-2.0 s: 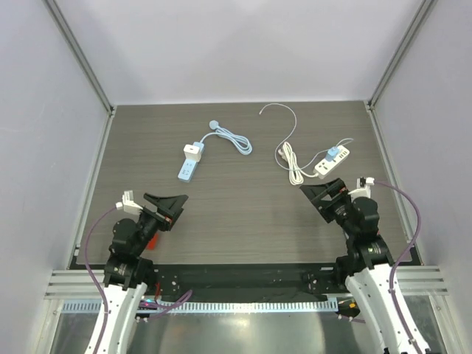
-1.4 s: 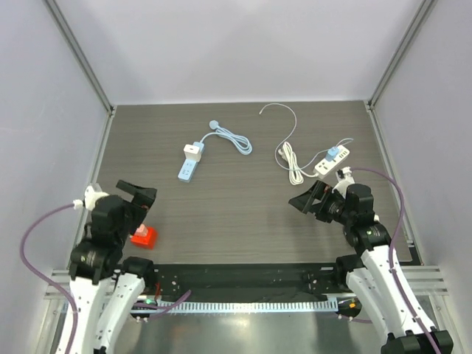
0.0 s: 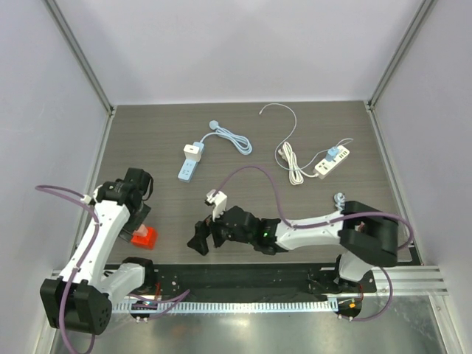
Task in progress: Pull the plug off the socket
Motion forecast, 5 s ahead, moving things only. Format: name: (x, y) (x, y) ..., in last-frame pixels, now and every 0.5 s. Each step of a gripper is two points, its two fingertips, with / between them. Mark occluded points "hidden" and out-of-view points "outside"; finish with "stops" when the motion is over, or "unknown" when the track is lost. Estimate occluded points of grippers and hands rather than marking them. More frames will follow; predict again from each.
red cube socket: (145, 237) (143, 241) (147, 237) (153, 231) (153, 232) (156, 228) (158, 226) (154, 226) (150, 229) (148, 227) (145, 224)
small pink plug: (141, 230) (141, 234) (145, 230) (149, 226) (150, 227) (153, 224) (154, 224) (150, 223) (146, 224) (144, 222) (143, 220)
robot's left gripper: (128, 238)/(139, 220) (134, 237)/(139, 230) (138, 231)/(144, 224) (144, 226)/(151, 220) (144, 227)/(150, 221) (148, 224)/(153, 218) (150, 227)/(154, 219) (145, 224)/(150, 217) (141, 224)/(146, 217) (137, 222)/(142, 216) (138, 219)/(143, 212)
robot's right gripper: (189, 242)/(205, 226) (165, 238)/(180, 221) (156, 236)/(171, 218) (161, 225)/(176, 222) (162, 233)/(173, 233) (157, 234)/(169, 234) (154, 235)/(165, 234) (150, 233)/(158, 234) (145, 234)/(152, 237) (141, 234)/(149, 237) (143, 231)/(149, 234)

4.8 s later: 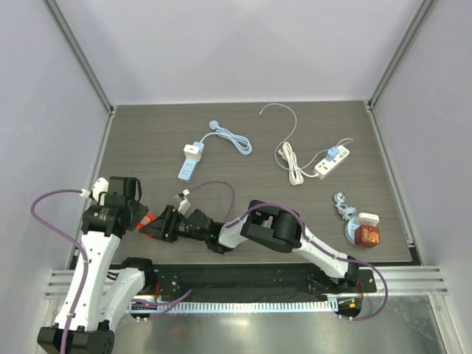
red cube socket: (147, 225) (139, 221) (152, 217) stops
small pink plug: (143, 220) hidden (141, 208) (137, 202) hidden (175, 197) (224, 213) (239, 218) stops
robot's left gripper: (138, 219)/(143, 212) (127, 213)/(133, 206) (133, 205)/(139, 199) (128, 202)/(134, 196) (128, 194)/(135, 189) (167, 194)/(173, 190) (220, 211)/(226, 209) (240, 215)/(246, 213) (206, 199)/(228, 194) (178, 157)/(203, 152) (173, 160)/(196, 155)
robot's right gripper: (141, 230)/(148, 234) (131, 226)/(139, 229) (147, 225)/(154, 230) (144, 228)/(154, 232) (143, 233)/(157, 236) (186, 235)/(200, 237) (241, 209)/(254, 214) (254, 215)/(270, 217) (237, 217)/(257, 218) (202, 179)/(221, 182) (191, 188)/(204, 189)

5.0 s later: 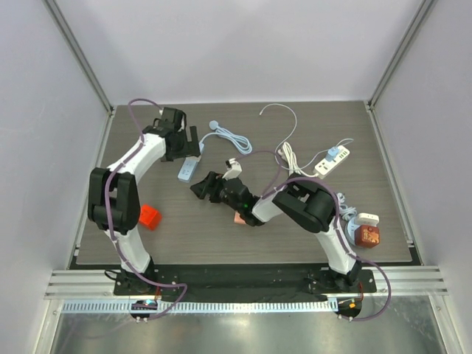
robot's left gripper: (174, 160)/(197, 155) (175, 163)/(197, 157) (184, 163)/(203, 158) (192, 159)/(198, 158) (179, 155)/(199, 149) (179, 152)/(198, 150) (184, 155)/(201, 154) (186, 150)/(199, 150) stops
robot's right gripper: (191, 188)/(205, 189) (187, 187)/(199, 188) (188, 188)/(200, 189) (188, 187)/(200, 188) (193, 186)/(204, 188) (193, 187)/(204, 189) (193, 187)/(204, 189) (191, 187)/(202, 189) (183, 179)/(195, 185) (180, 174)/(191, 180) (182, 170)/(189, 176)

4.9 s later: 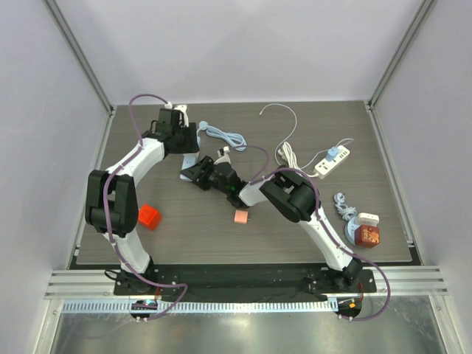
light blue power strip: (190, 159) (189, 159) (186, 162) (183, 163) (181, 162) (181, 161) (180, 160) (180, 160) (184, 162) (184, 160) (189, 162)
white adapter plug: (190, 148) (188, 149) (185, 151) (182, 152) (179, 150) (180, 149) hidden hidden hidden hidden hidden
robot's left gripper: (185, 149)/(198, 149) (184, 149)/(198, 149) (182, 152)/(195, 150) (176, 151)/(189, 149) (175, 151)/(188, 148) (173, 150)/(187, 147) (174, 150)/(186, 146) (173, 150)/(186, 148) (177, 139)/(190, 137) (166, 136)/(181, 133) (162, 136)/(176, 132)
robot's right gripper: (182, 172)/(189, 177) (184, 169)/(187, 171) (181, 171)/(183, 175) (176, 171)/(179, 175) (176, 171)/(180, 175) (176, 170)/(179, 174) (177, 170)/(179, 174) (175, 169)/(178, 173) (180, 171)/(182, 175) (173, 162)/(183, 171) (181, 163)/(199, 171)

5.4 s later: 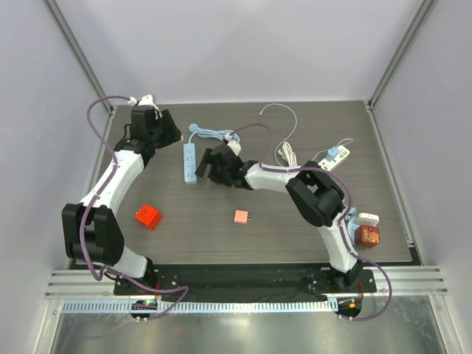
white adapter plug: (176, 136) (205, 164) (216, 191) (217, 203) (225, 206) (230, 208) stops
robot's left gripper: (167, 138)/(180, 133) (211, 158)/(223, 154) (210, 198)/(220, 192) (209, 208)/(218, 201) (206, 208)/(220, 198) (198, 197)/(213, 191) (224, 201)/(240, 200) (267, 156)/(283, 159) (261, 159)/(277, 165) (262, 159)/(276, 168) (264, 160)/(277, 170)
robot's right gripper: (197, 173)/(216, 179) (230, 177)/(249, 186) (244, 176)/(263, 186) (244, 181)/(263, 190) (248, 183)/(269, 192) (275, 178)/(297, 189) (309, 178)/(332, 192) (329, 173)/(346, 184) (320, 161)/(336, 169) (316, 165)/(332, 173) (314, 165)/(327, 171)

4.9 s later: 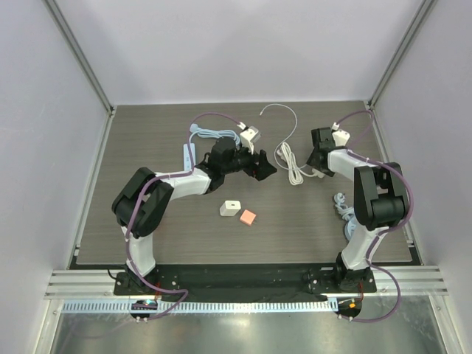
white power strip: (330, 161) (299, 173) (298, 175) (298, 175) (298, 175) (298, 175) (298, 175) (298, 174) stops
robot's left gripper: (264, 160)/(276, 169) (268, 160)/(278, 170) (267, 163)/(273, 168) (278, 168)/(278, 169) (288, 171)/(288, 171) (287, 177)/(287, 177) (292, 179)/(292, 179) (291, 178)/(292, 178) stops
robot's right gripper: (315, 165)/(327, 171) (286, 175)/(298, 182) (285, 171)/(306, 178) (298, 156)/(319, 160) (287, 163)/(307, 164) (289, 161)/(304, 162) (290, 165)/(304, 165) (287, 156)/(302, 163) (290, 163)/(301, 170) (292, 160)/(302, 167) (293, 161)/(299, 165)

